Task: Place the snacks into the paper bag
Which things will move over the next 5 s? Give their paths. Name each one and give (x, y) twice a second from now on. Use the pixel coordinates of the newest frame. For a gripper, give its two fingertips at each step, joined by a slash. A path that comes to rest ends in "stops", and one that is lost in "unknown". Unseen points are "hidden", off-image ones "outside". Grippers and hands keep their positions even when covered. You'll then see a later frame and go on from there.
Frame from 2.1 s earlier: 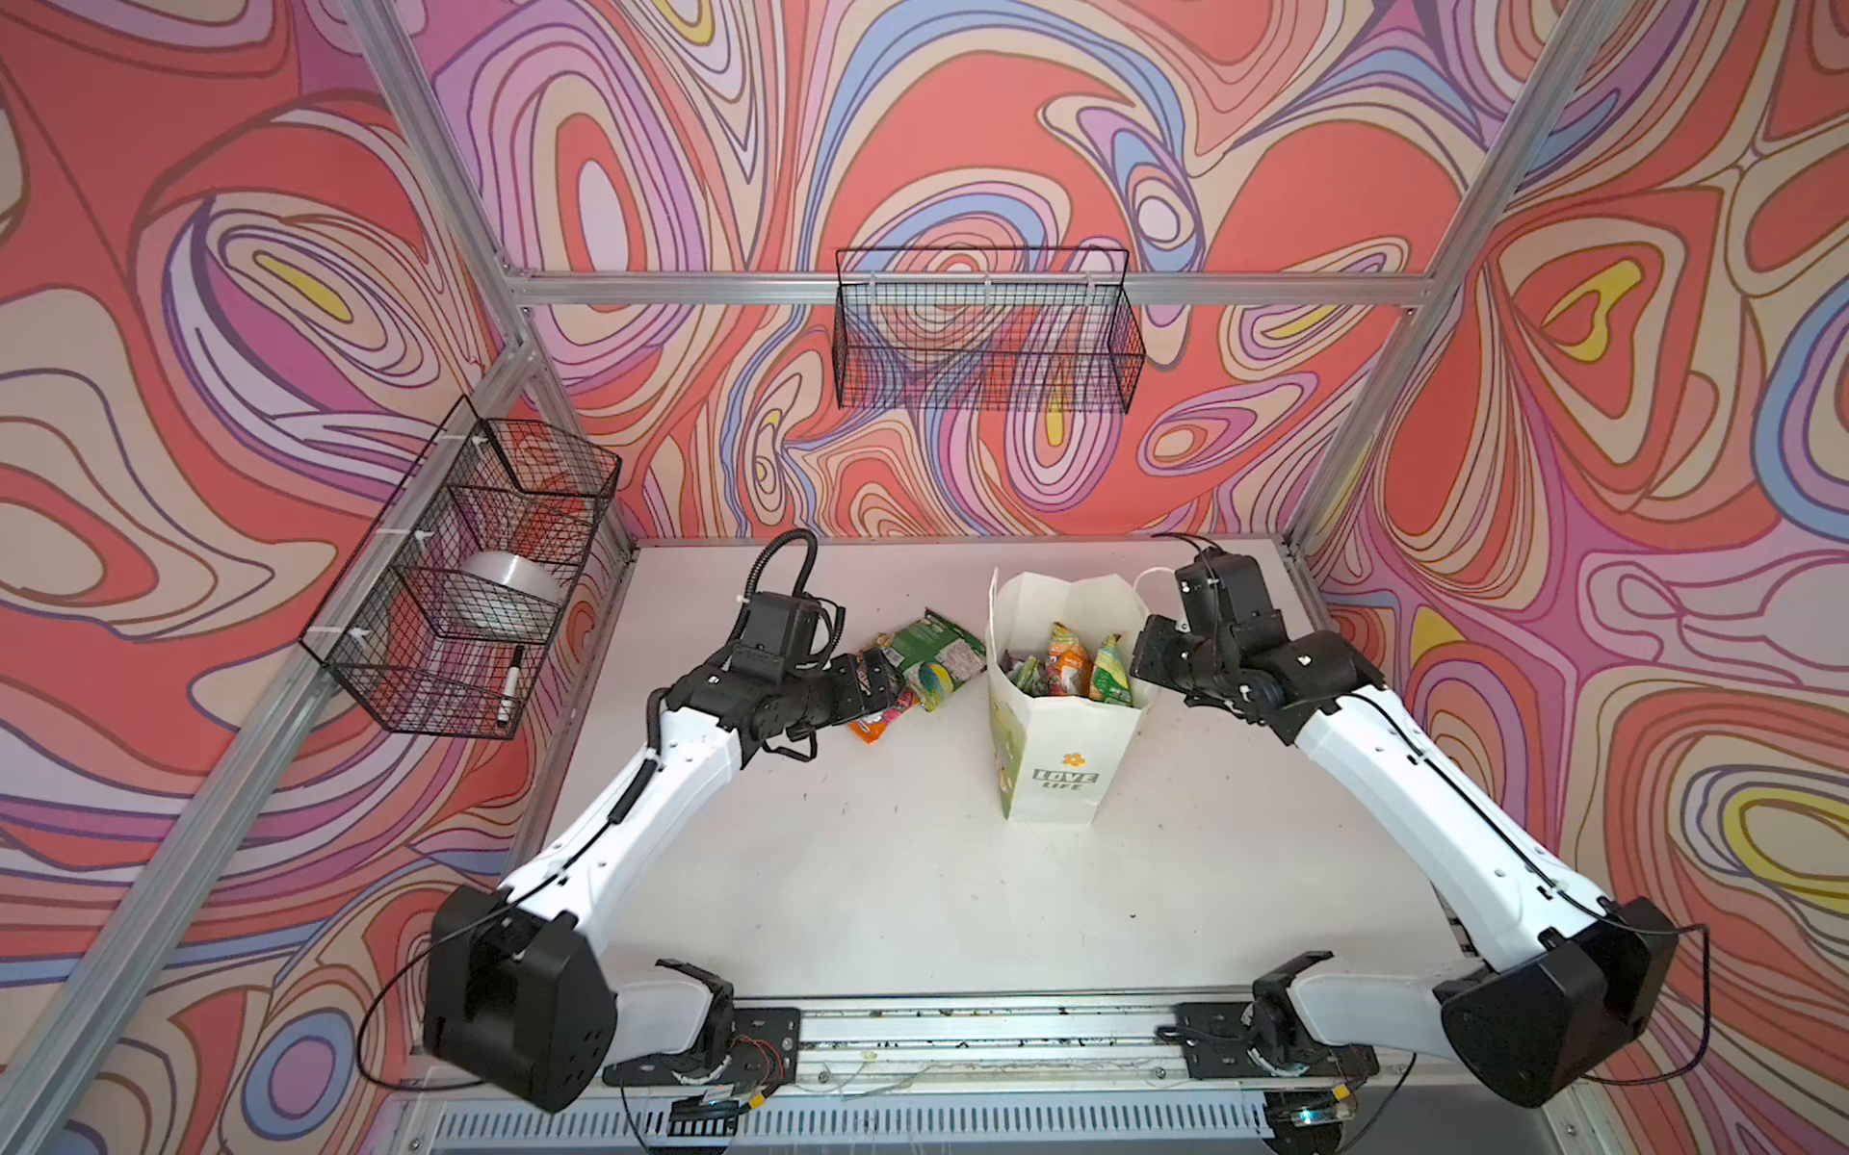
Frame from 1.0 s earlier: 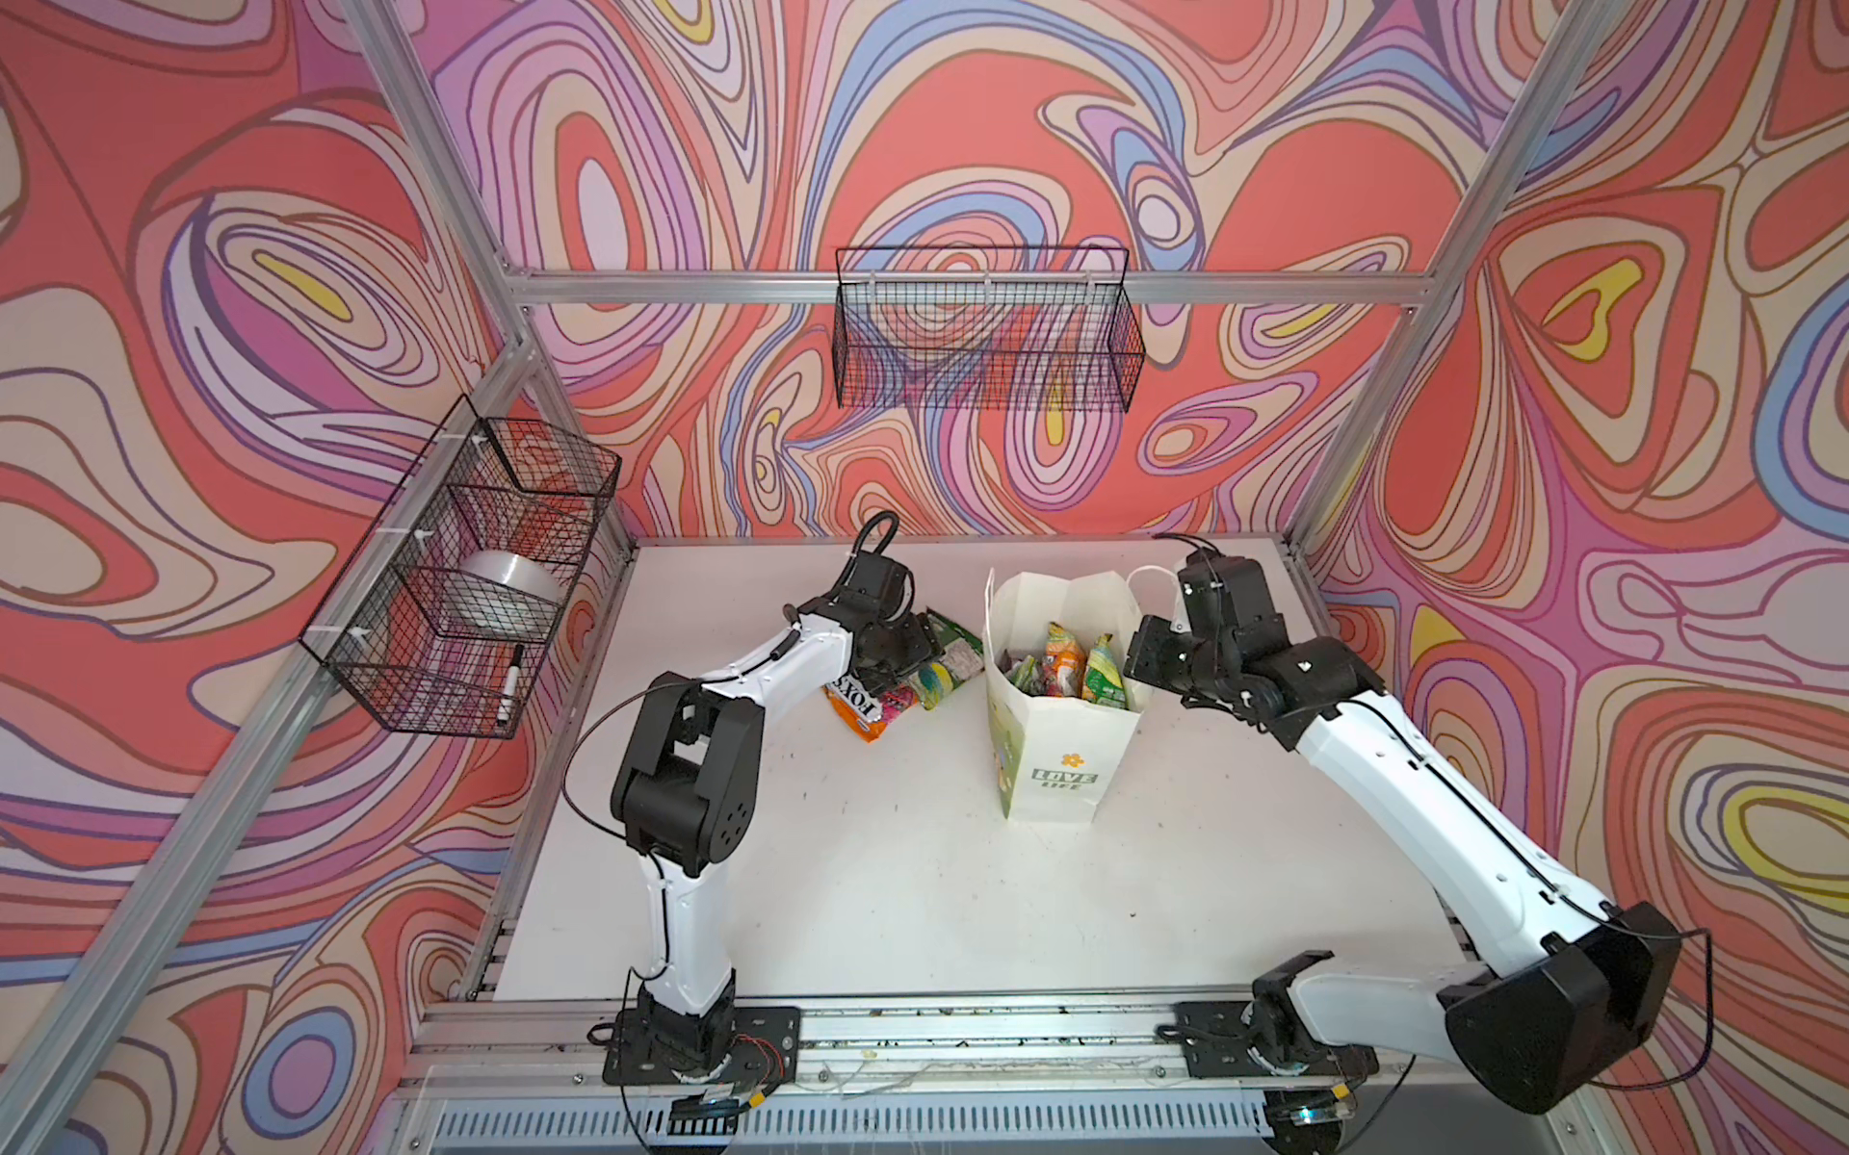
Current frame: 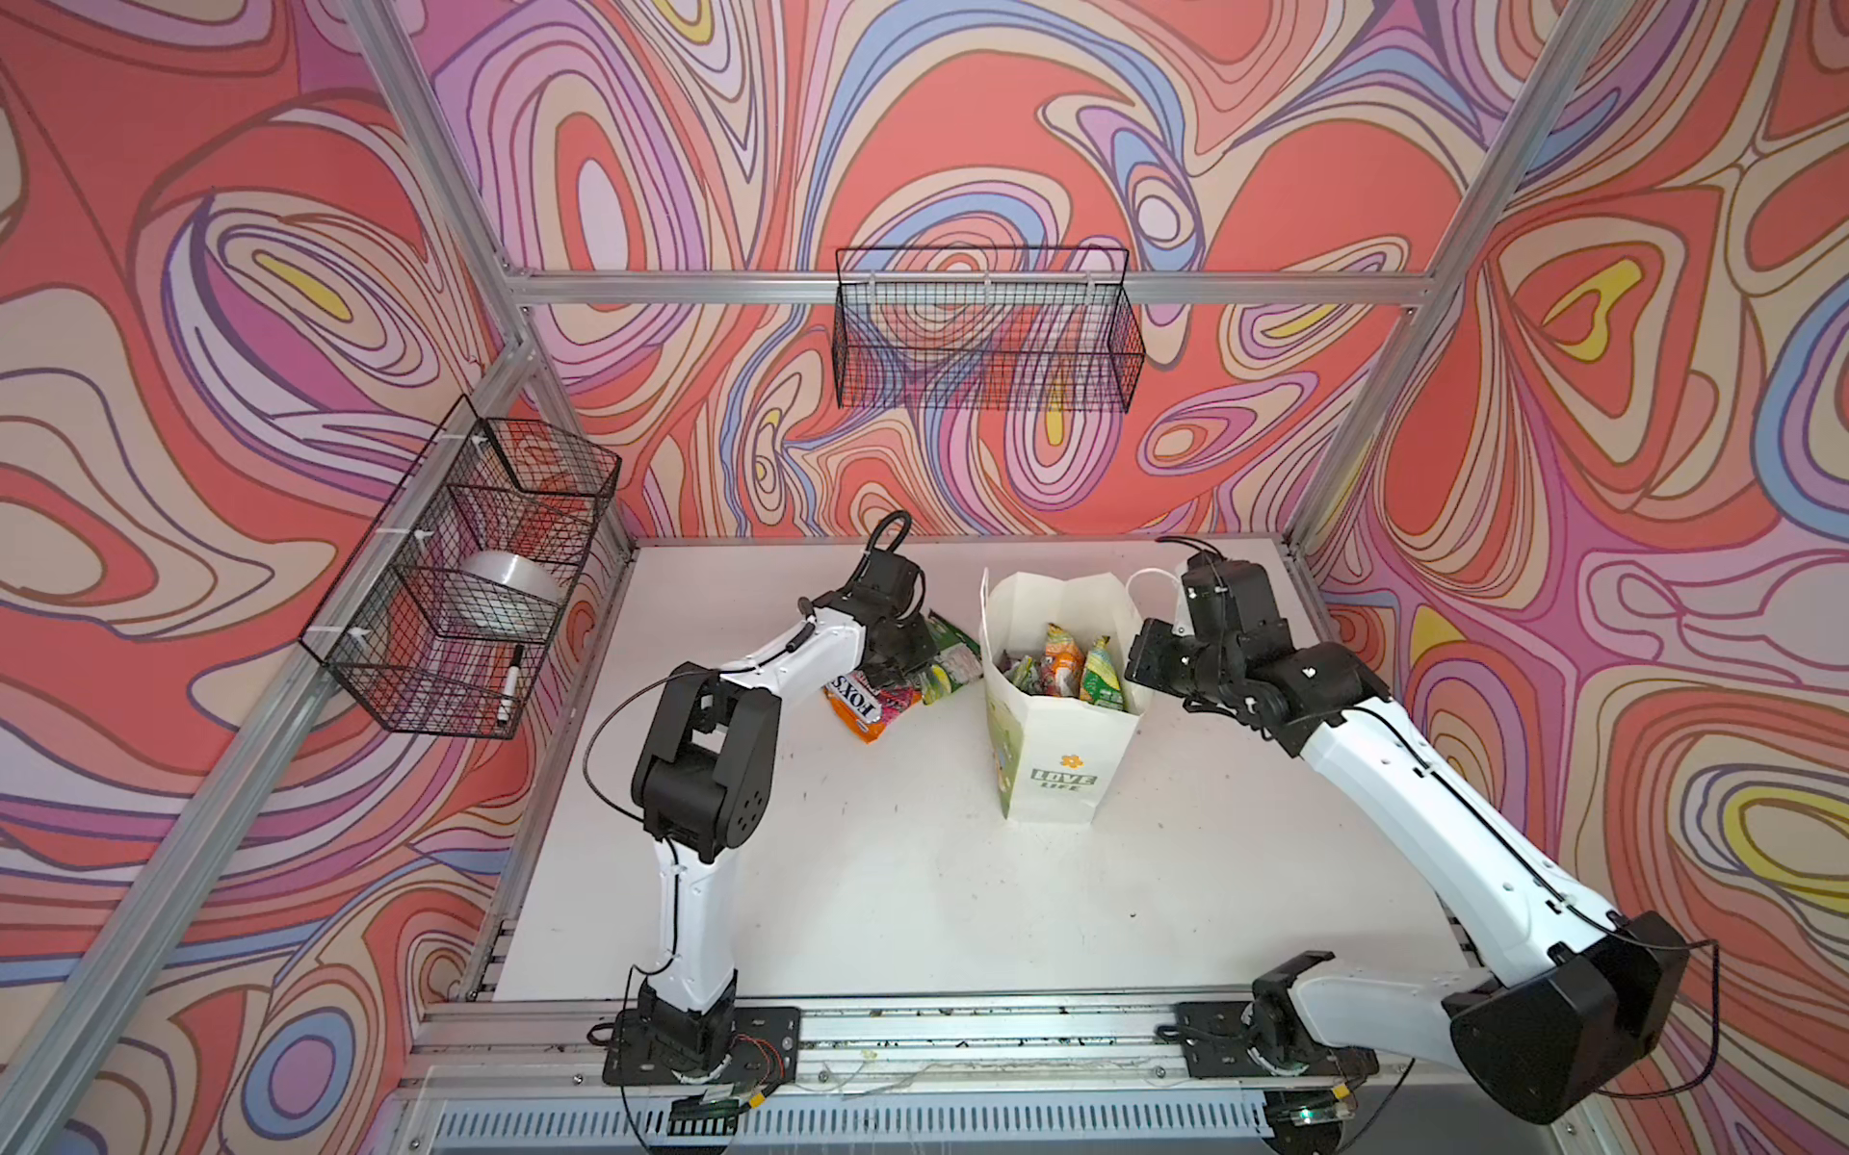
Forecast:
green and yellow snack packet: (936, 655) (932, 639) (901, 644) (871, 658) (900, 765) (930, 782) (942, 788) (942, 788) (929, 783) (885, 721) (892, 631)
robot's left gripper: (919, 665)/(926, 662) (915, 625)/(920, 623) (883, 612)/(888, 609) (841, 577)/(846, 575) (862, 516)/(887, 510) (858, 721)/(930, 719) (878, 778)/(947, 783) (884, 792)/(946, 794) (900, 788)/(931, 787) (849, 740)/(869, 735) (828, 646)/(848, 640)

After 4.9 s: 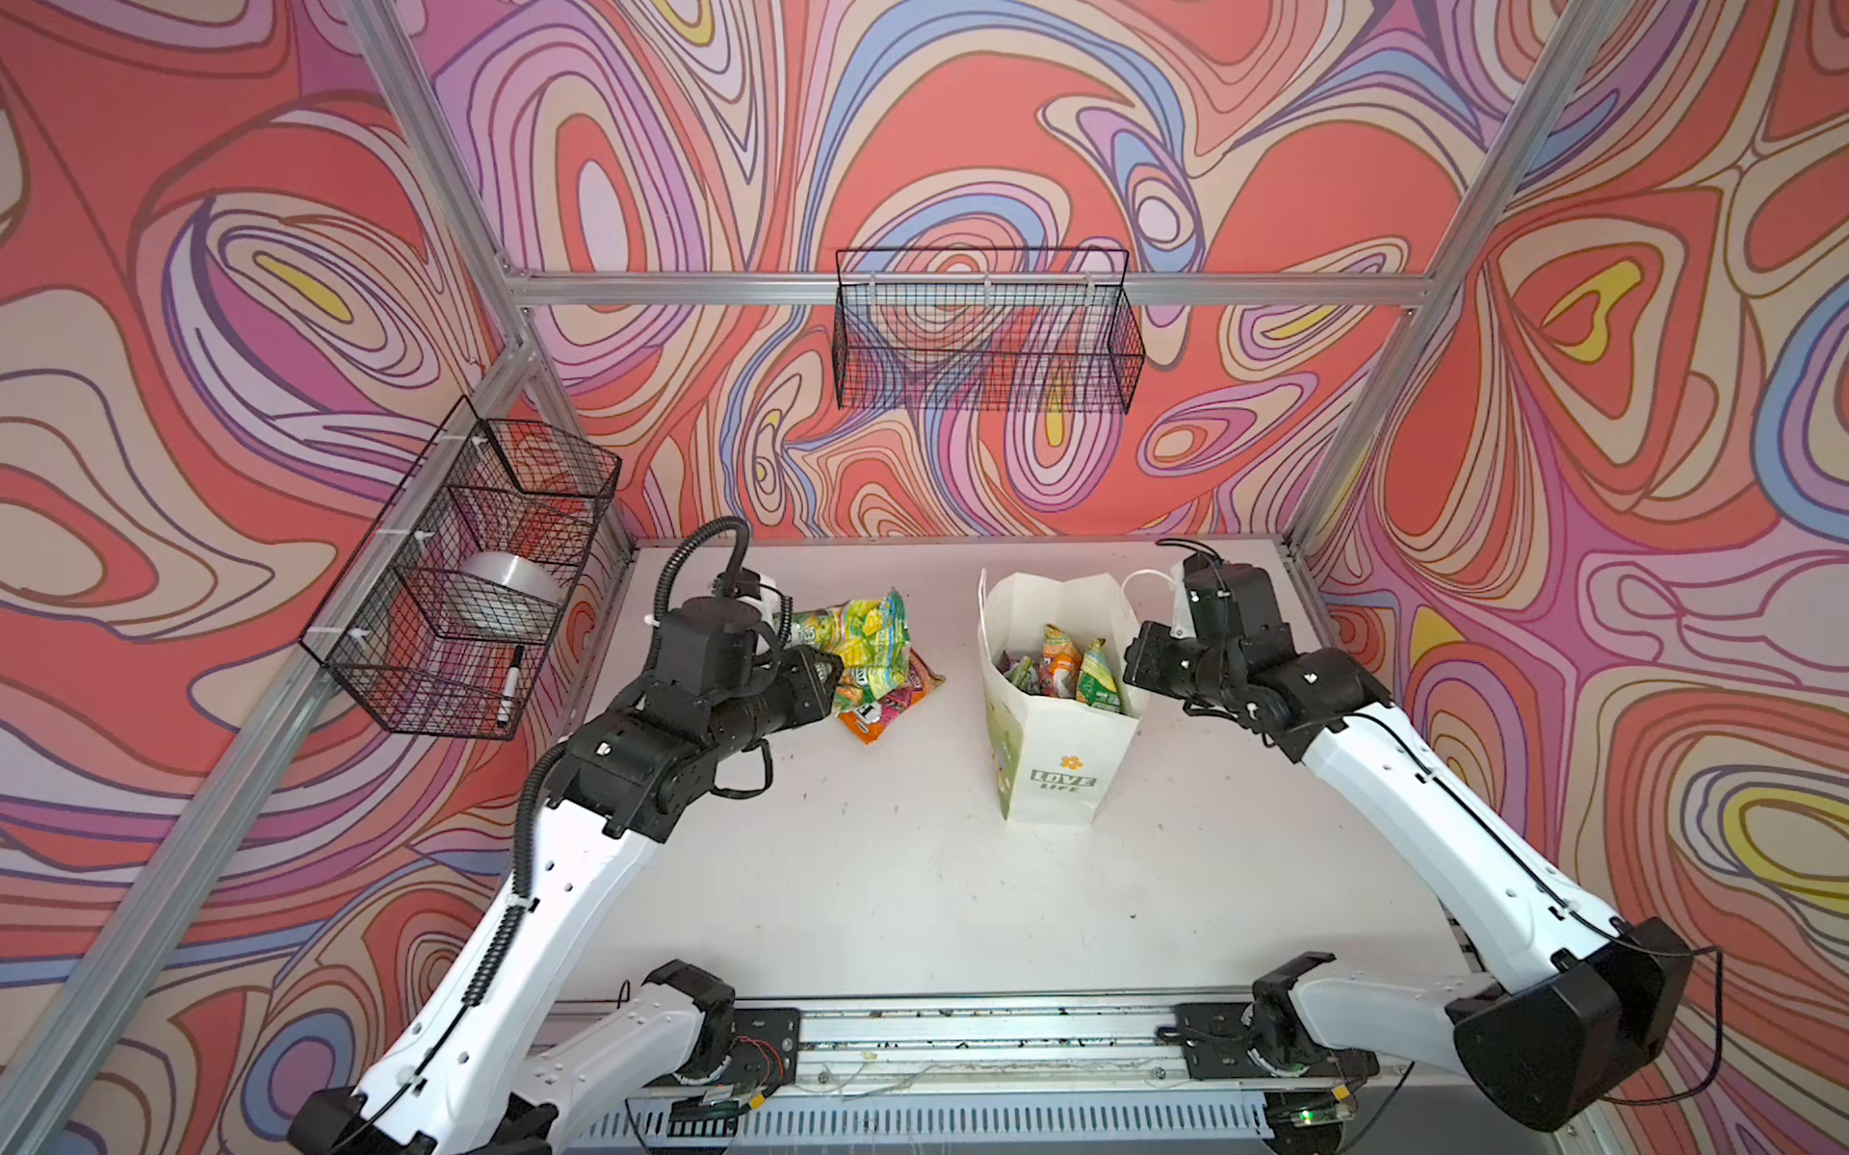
green and yellow snack packet: (852, 647) (1052, 569) (1130, 612) (1108, 641) (1092, 661) (1078, 667) (1070, 675) stops
robot's left gripper: (818, 670)/(839, 664) (1007, 581)/(1030, 582) (1072, 601)/(1095, 606) (1046, 627)/(1068, 633) (1018, 638)/(1069, 656) (1054, 581)/(1114, 598) (1070, 653)/(1120, 670) (1072, 642)/(1140, 663) (979, 543)/(1068, 570) (797, 663)/(873, 648) (828, 711)/(888, 683)

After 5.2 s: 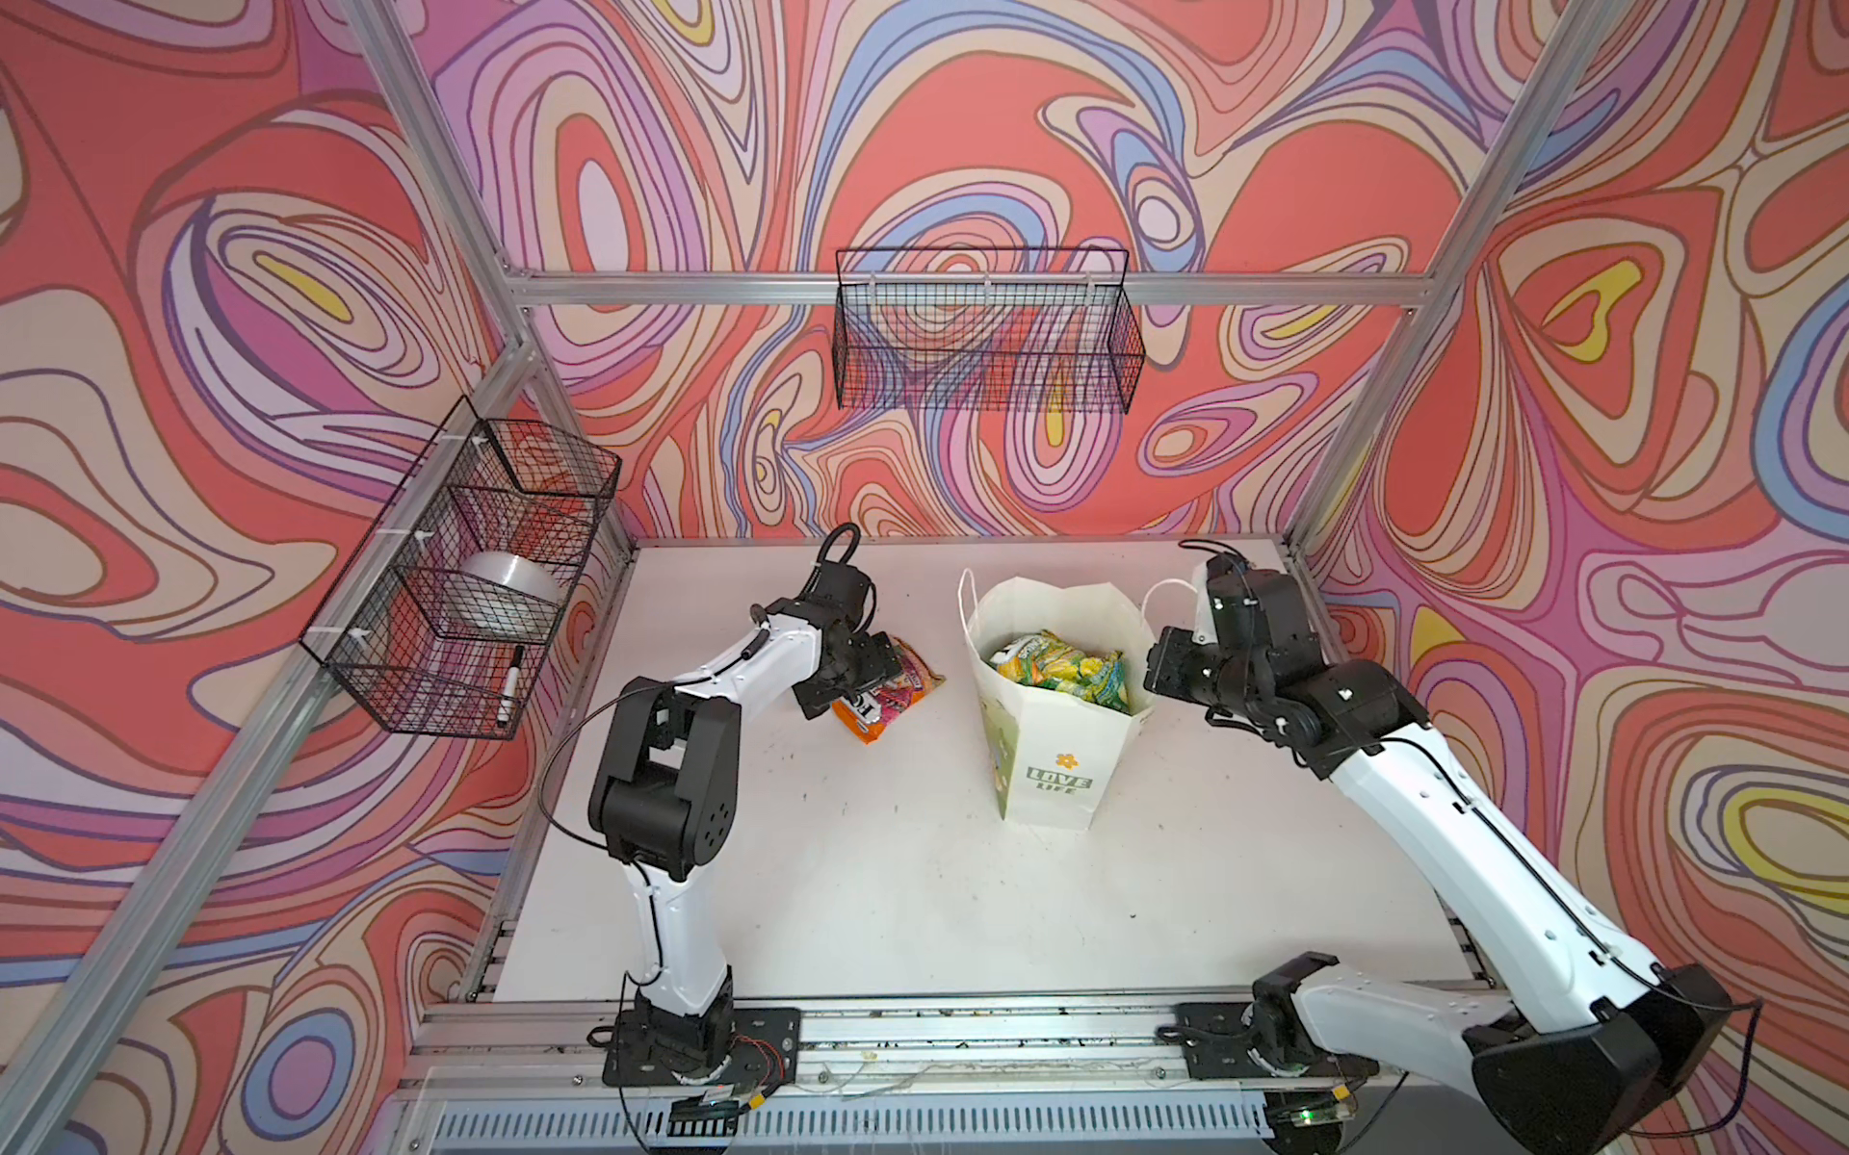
orange Fox's candy packet: (878, 684) (879, 684) (879, 682) (865, 676) (870, 620) (929, 547) (1089, 609) (1083, 634) (1078, 650) stops
robot's left gripper: (831, 702)/(889, 673) (838, 706)/(890, 680) (853, 696)/(878, 682) (842, 686)/(852, 680) (804, 639)/(814, 633) (890, 546)/(902, 546) (1059, 589)/(1070, 596) (1062, 620)/(1071, 626) (1058, 639)/(1066, 645) (1025, 645)/(1058, 662) (1035, 583)/(1088, 604)

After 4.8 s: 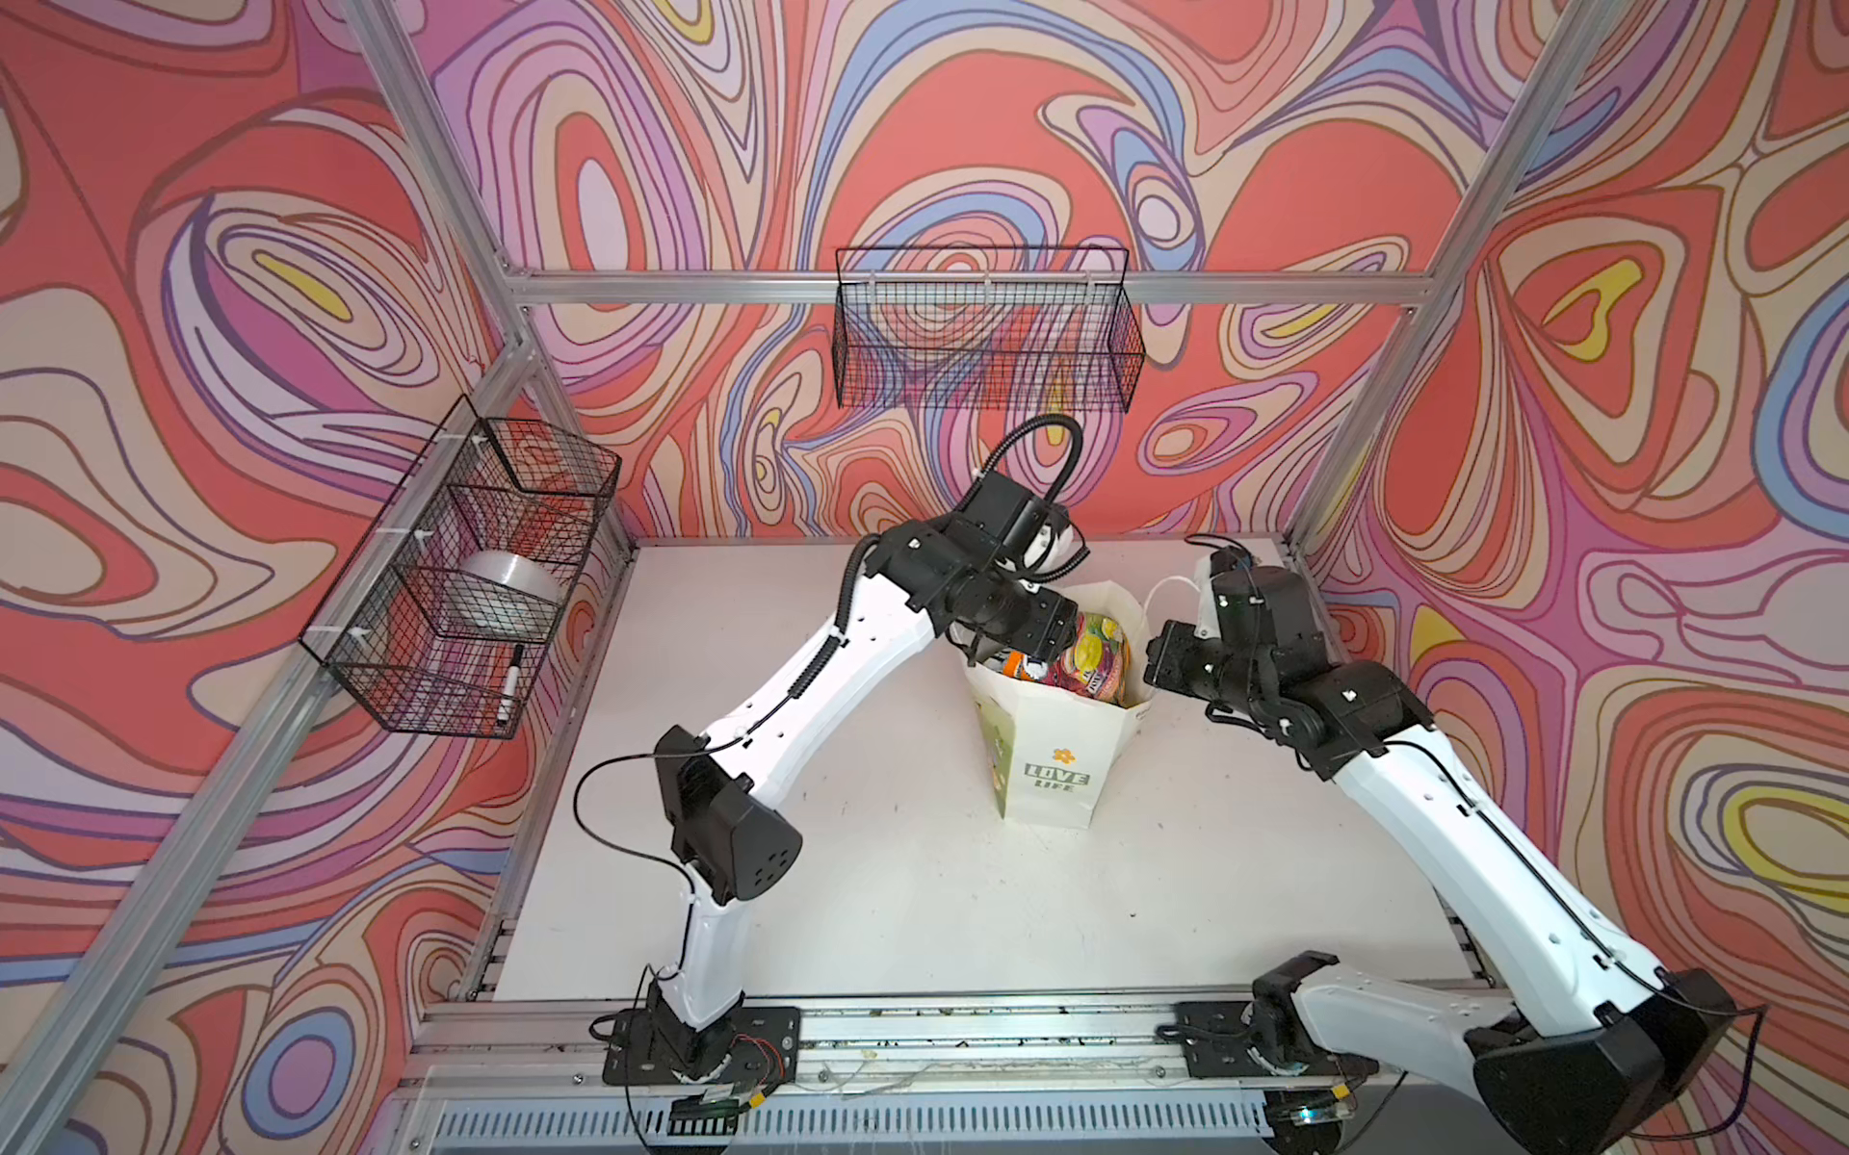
orange Fox's candy packet: (1069, 655) (1066, 661) (1062, 665) (1064, 660) (1068, 654) (1046, 651) (1008, 647) (971, 644) stops
white paper bag: (1057, 702) (1057, 702) (1057, 702) (1057, 702) (1057, 702) (1037, 699) (1002, 695) (968, 690) stops
robot's left gripper: (1021, 619)/(1071, 639) (1062, 610)/(1112, 630) (1057, 642)/(1105, 661) (1039, 587)/(1113, 611) (923, 595)/(999, 609) (1000, 598)/(1000, 598) (936, 581)/(937, 582) (891, 591)/(921, 593) (855, 588)/(936, 591) (736, 631)/(828, 627) (686, 748)/(765, 730)
robot's right gripper: (1150, 647)/(1150, 647) (1150, 647)/(1150, 647) (1150, 647)/(1150, 647) (1151, 647)/(1151, 647) (1145, 644)/(1146, 644) (1120, 626)/(1120, 626) (1052, 584)/(1052, 584) (1031, 577)/(1033, 577) (1034, 567)/(1090, 585) (1142, 583)/(1221, 602) (1208, 667)/(1283, 689)

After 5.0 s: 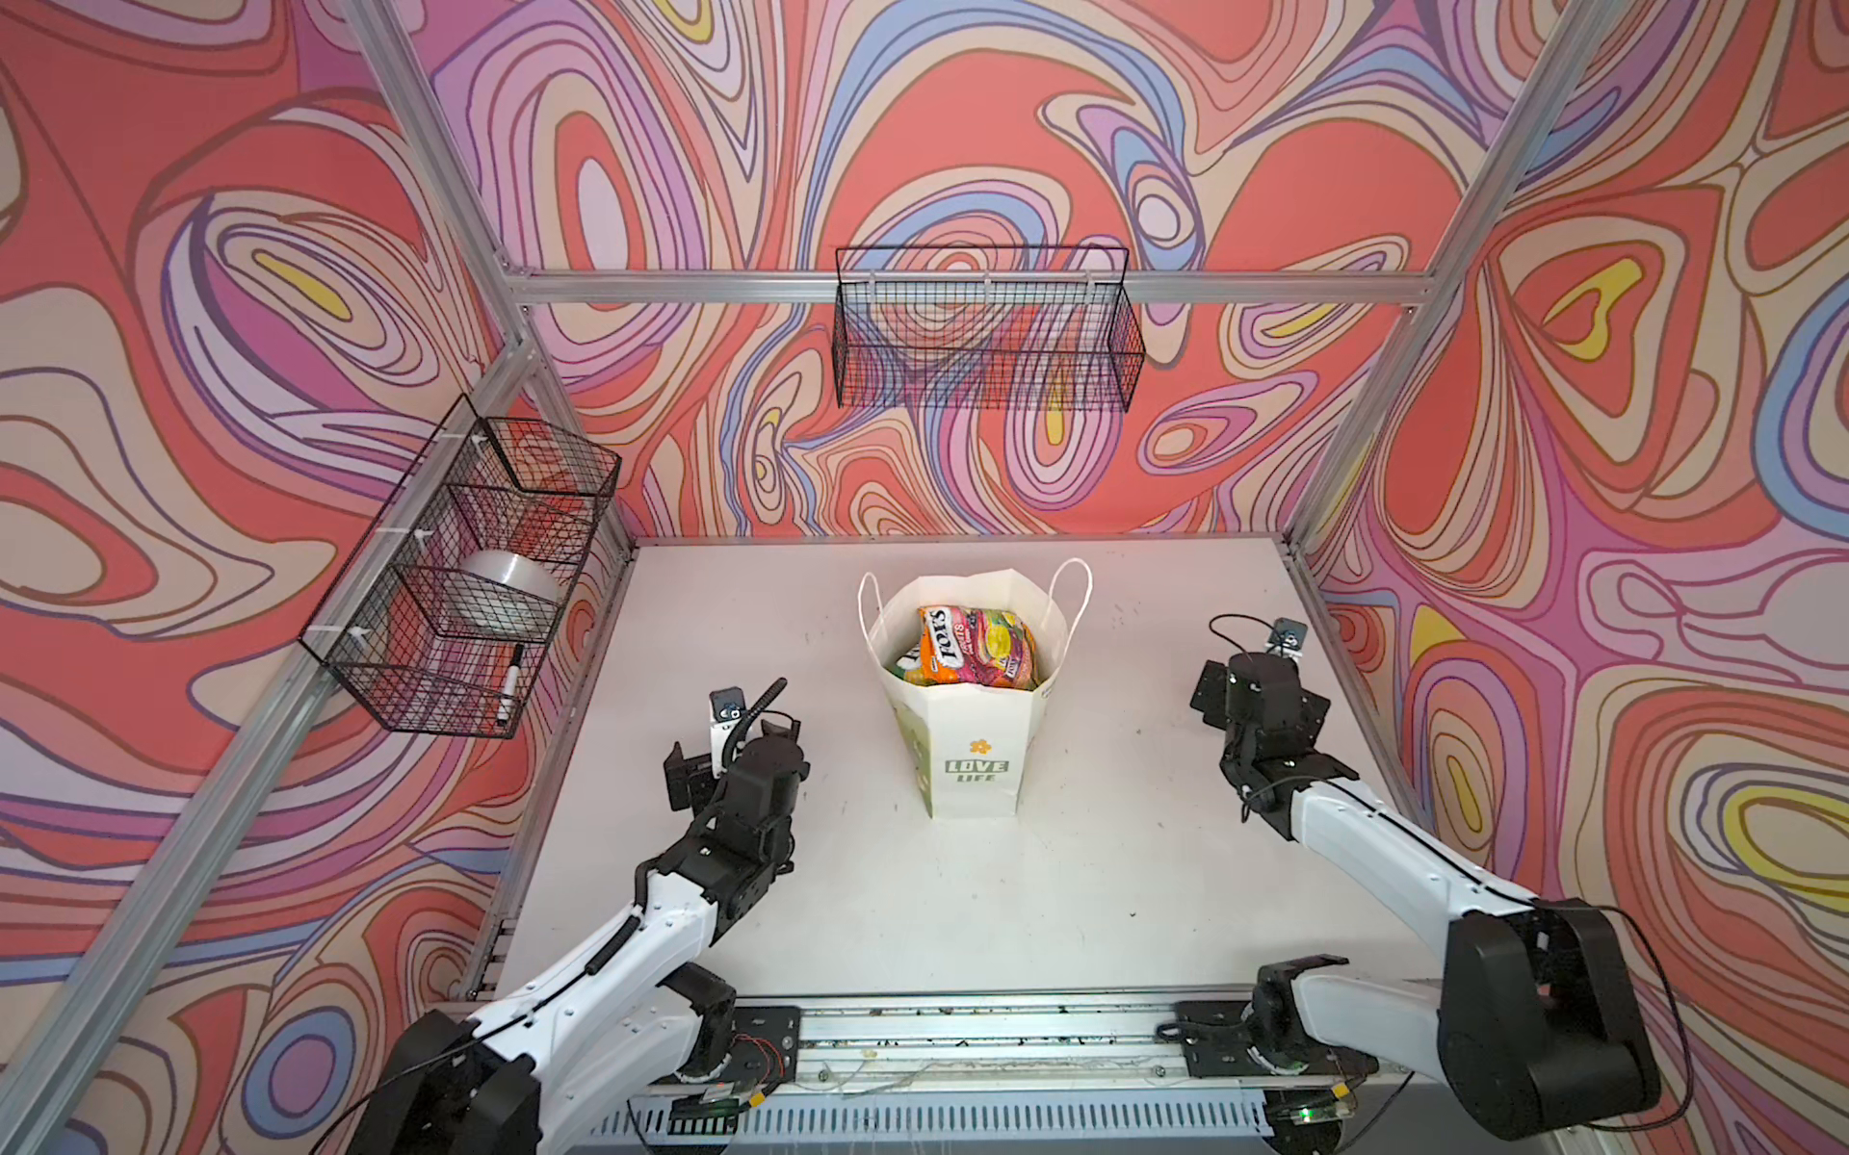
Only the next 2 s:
robot's left gripper: (682, 744)/(760, 726) (660, 747)/(731, 726) (683, 703)/(753, 692) stops
robot's right gripper: (1216, 669)/(1290, 692) (1187, 677)/(1255, 692) (1179, 663)/(1245, 674) stops

